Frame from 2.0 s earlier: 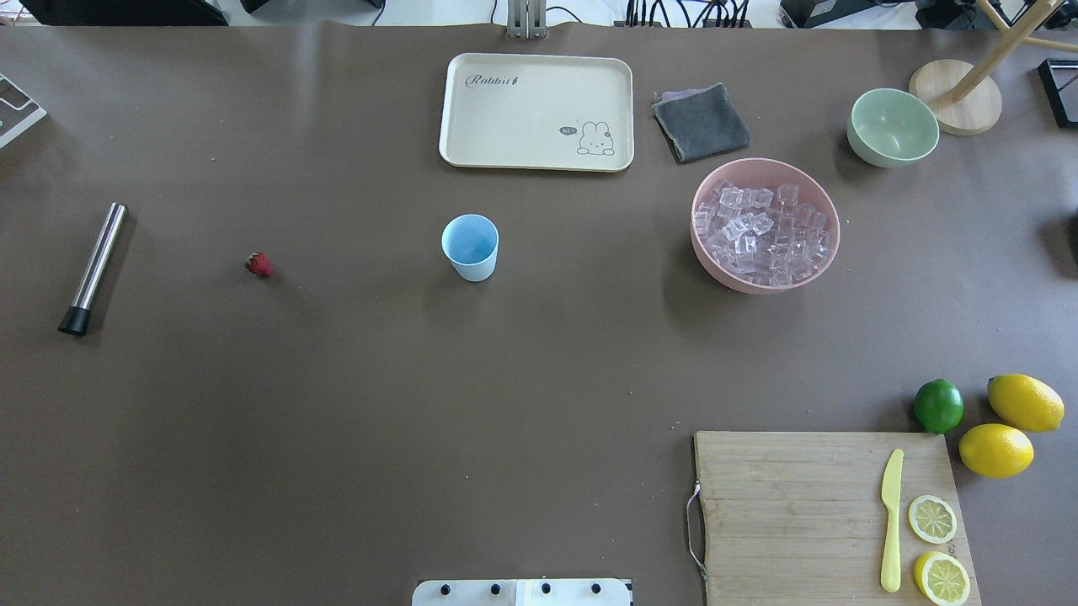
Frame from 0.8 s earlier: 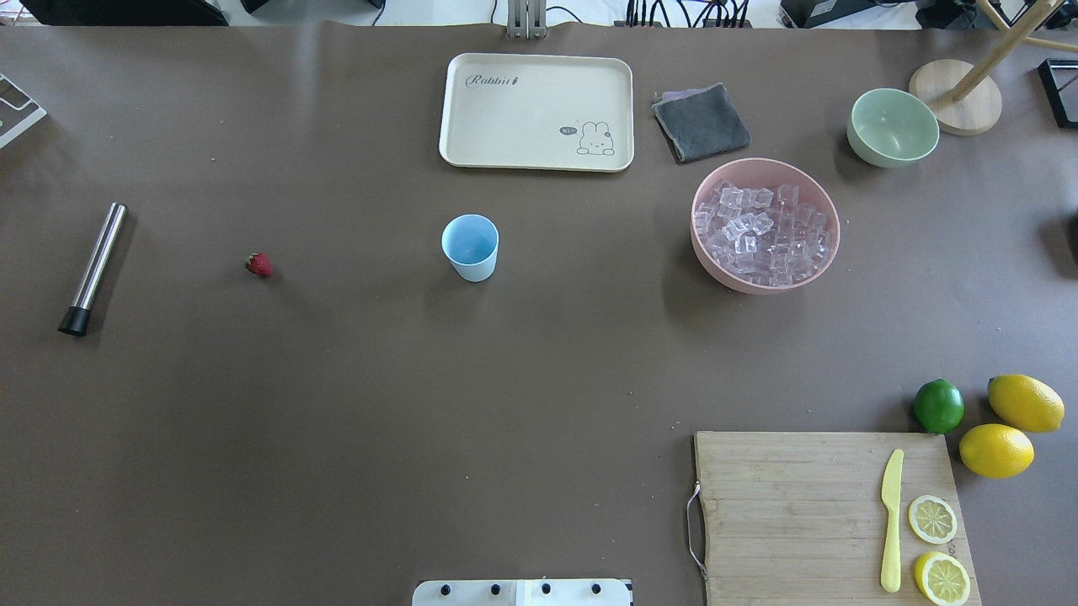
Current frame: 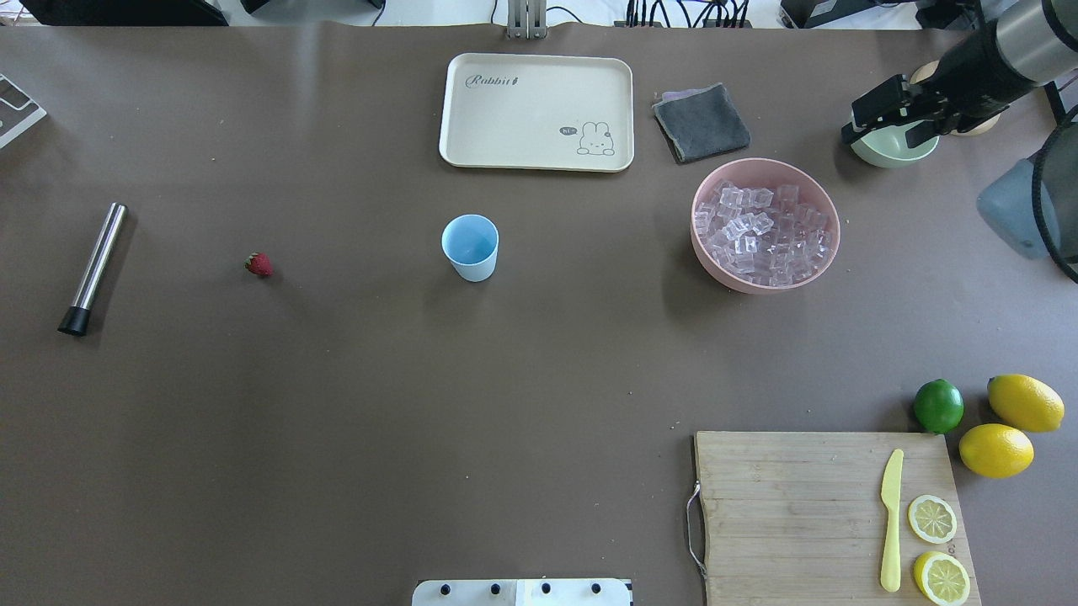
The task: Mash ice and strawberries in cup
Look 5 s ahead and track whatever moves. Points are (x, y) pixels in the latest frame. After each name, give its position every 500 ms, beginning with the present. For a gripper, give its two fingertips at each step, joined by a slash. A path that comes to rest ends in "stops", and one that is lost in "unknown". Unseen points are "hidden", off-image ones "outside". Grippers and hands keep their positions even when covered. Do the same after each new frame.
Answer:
robot's left gripper: outside outside outside outside/(2, 102) outside/(3, 102) outside/(4, 102) outside/(6, 104) outside/(7, 106) outside/(8, 107) outside/(14, 111) outside/(16, 112)
robot's right gripper: (845, 139)/(905, 141) (752, 179)/(813, 180) (731, 203)/(787, 202) (724, 206)/(779, 204) (717, 214)/(771, 211) (713, 221)/(766, 219) (718, 228)/(764, 226) (720, 230)/(755, 228) (724, 231)/(747, 230) (725, 231)/(743, 230) (720, 213)/(738, 213)

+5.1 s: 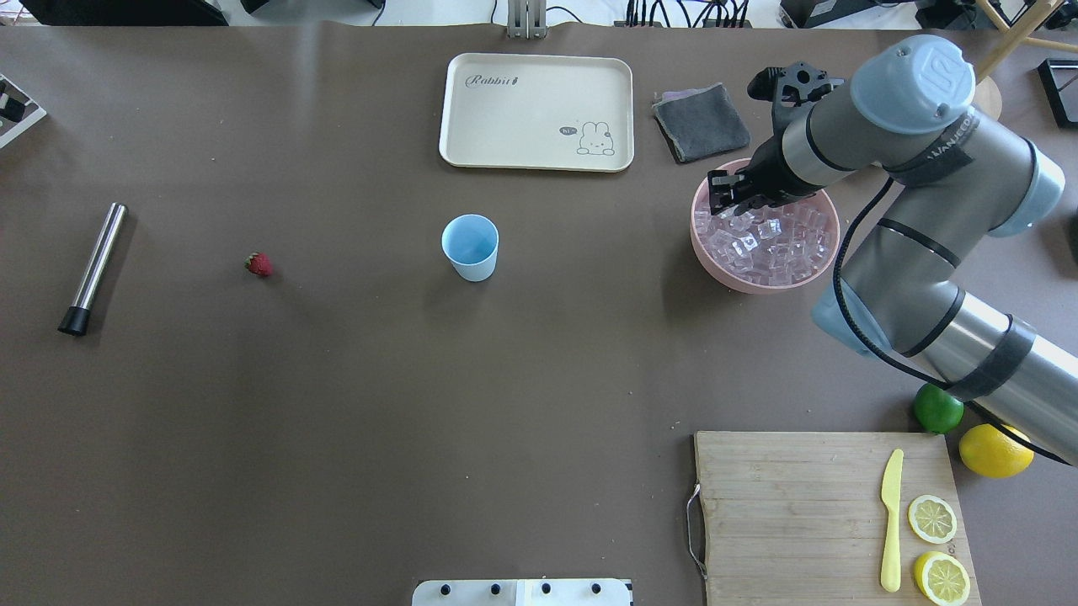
clear ice cube: (723, 209) (614, 194) (544, 185) hidden hidden hidden (468, 258) stops
robot's right gripper: (713, 208)/(732, 208) (615, 181)/(636, 183) (495, 193)/(516, 196) (451, 206)/(472, 210) (450, 213)/(472, 216) (436, 210)/(497, 218) (536, 181)/(601, 187) (702, 217)/(760, 203) (729, 231)/(781, 213) (730, 231)/(780, 216) (722, 242)/(771, 228)

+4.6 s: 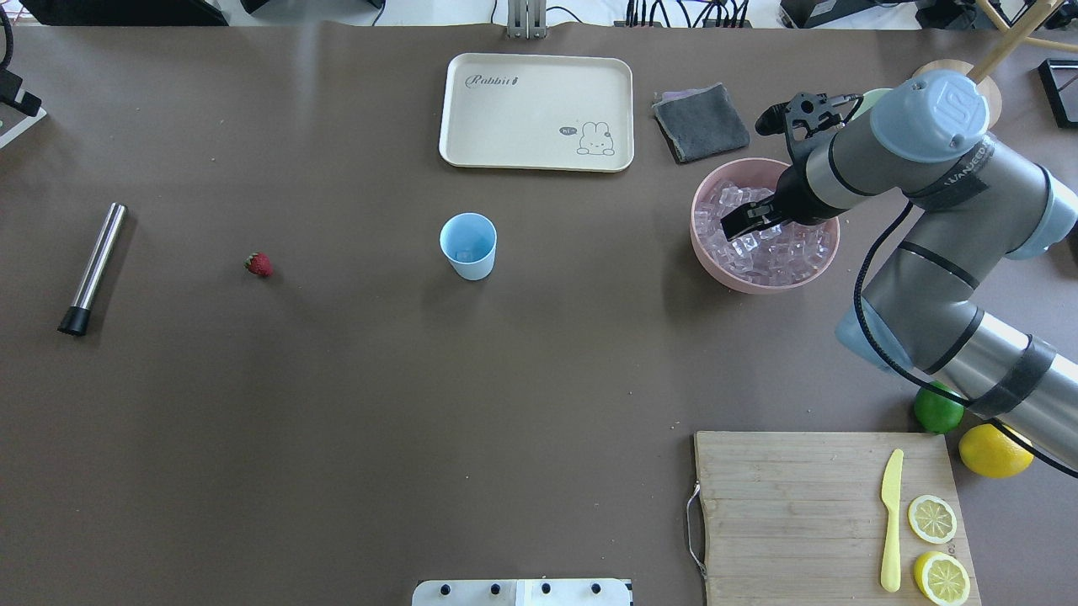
clear ice cube: (741, 246) (741, 246) (737, 248) (734, 249) (733, 250) (732, 247) (731, 237) (730, 228) (659, 202) (528, 195) hidden
robot's left gripper: outside/(33, 107) outside/(36, 103) outside/(37, 102) outside/(38, 100) outside/(38, 100) outside/(39, 99) outside/(40, 98) outside/(40, 98) outside/(42, 100) outside/(57, 112) (15, 115)/(76, 131)
robot's right gripper: (729, 233)/(779, 218) (720, 244)/(768, 231) (719, 249)/(760, 238) (722, 250)/(756, 240) (723, 249)/(757, 240) (724, 251)/(756, 242) (729, 251)/(745, 247) (726, 239)/(743, 235) (649, 198)/(669, 197) (518, 193)/(539, 195) (454, 206)/(474, 209)

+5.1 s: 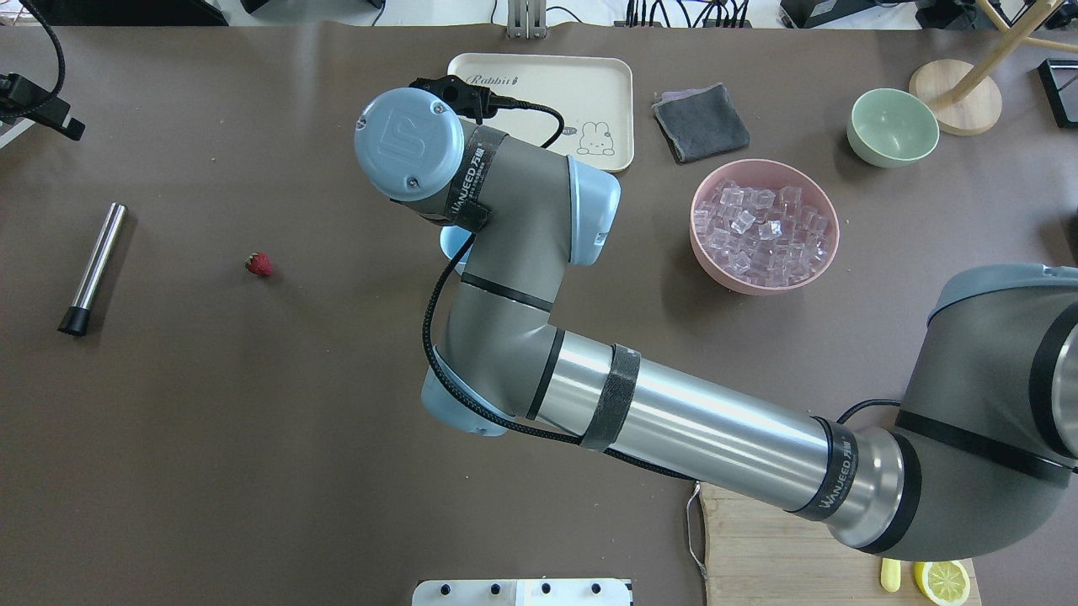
robot's left gripper: (16, 116)/(76, 132) (19, 115)/(79, 131) (17, 113)/(77, 129) (16, 112)/(76, 128) (17, 111)/(77, 127) (20, 107)/(80, 123) (23, 101)/(84, 117) stops
robot's right gripper: (454, 205)/(474, 208) (461, 201)/(480, 203) (462, 227)/(481, 229) (464, 234)/(490, 237) (448, 188)/(512, 197) (602, 161)/(667, 163) (708, 201)/(765, 191) (730, 195)/(781, 184) (722, 194)/(771, 182) (714, 206)/(762, 194) (713, 209)/(759, 199)

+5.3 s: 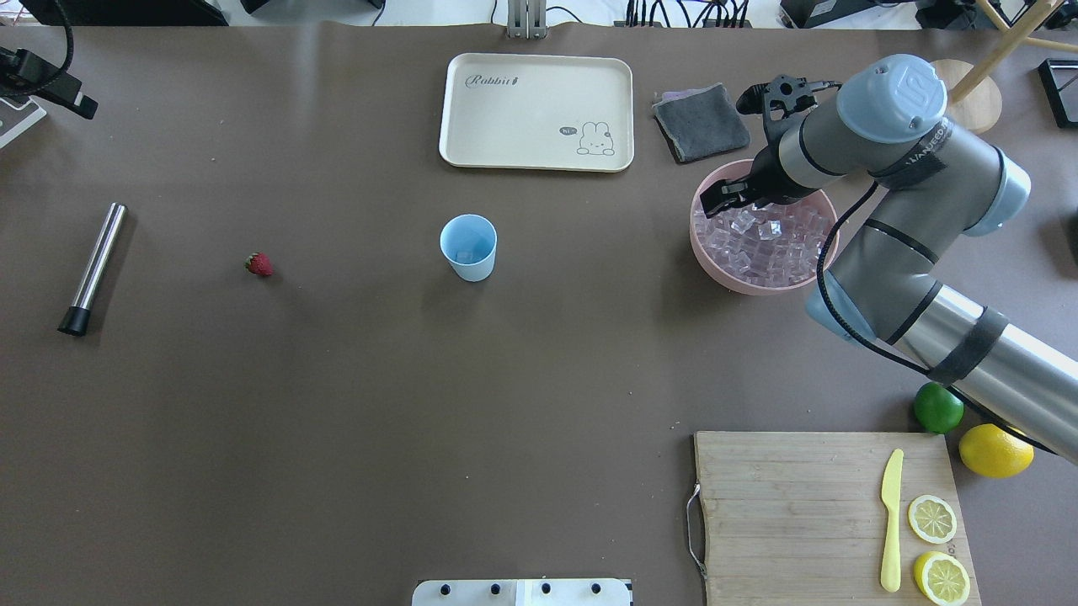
robot's right gripper: (709, 210)/(754, 201) (712, 209)/(749, 202) (717, 200)/(754, 193) (720, 199)/(753, 192) (727, 195)/(748, 191) (734, 194)/(742, 193) (735, 192)/(741, 191) (725, 193)/(758, 188) (714, 205)/(763, 197) (721, 208)/(761, 201) (725, 211)/(756, 206)

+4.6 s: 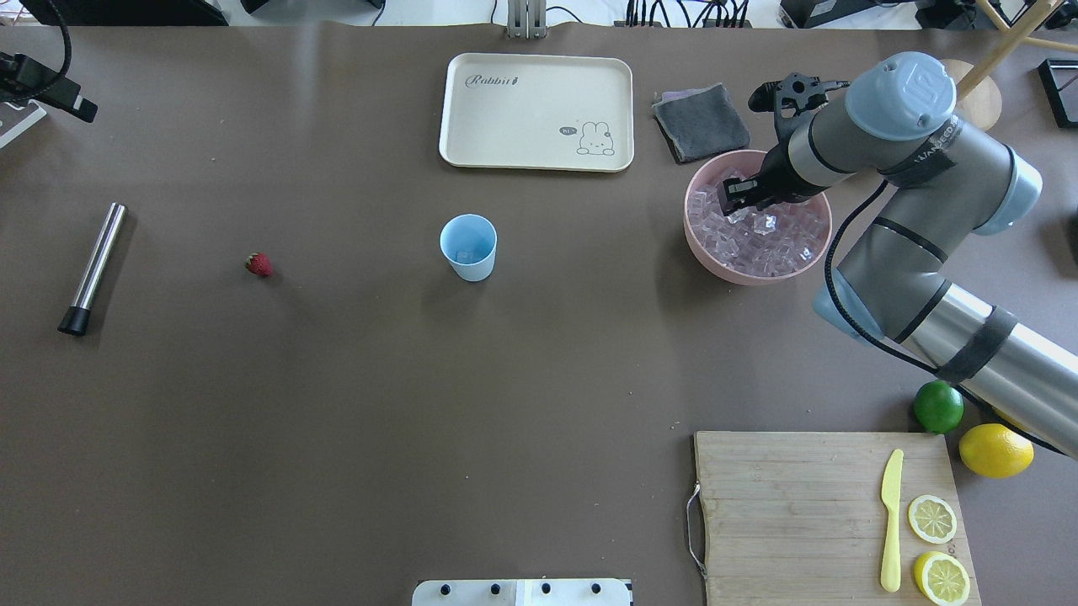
clear ice cube: (734, 210) (736, 215) (735, 213) (725, 186) (659, 177) hidden hidden hidden hidden hidden (470, 254)
robot's left gripper: (30, 98)/(90, 114) (30, 98)/(90, 113) (30, 99)/(91, 115) (32, 100)/(92, 116) (39, 104)/(99, 120) (52, 112)/(111, 128) (67, 130)/(124, 146) (92, 150)/(146, 167) stops
robot's right gripper: (726, 208)/(757, 203) (725, 213)/(754, 208) (728, 212)/(745, 209) (727, 187)/(744, 185) (620, 180)/(639, 180) (502, 237)/(521, 238) (470, 252)/(489, 253) (475, 240)/(494, 241) (477, 235)/(496, 237) (473, 226)/(492, 228) (466, 219)/(485, 221)

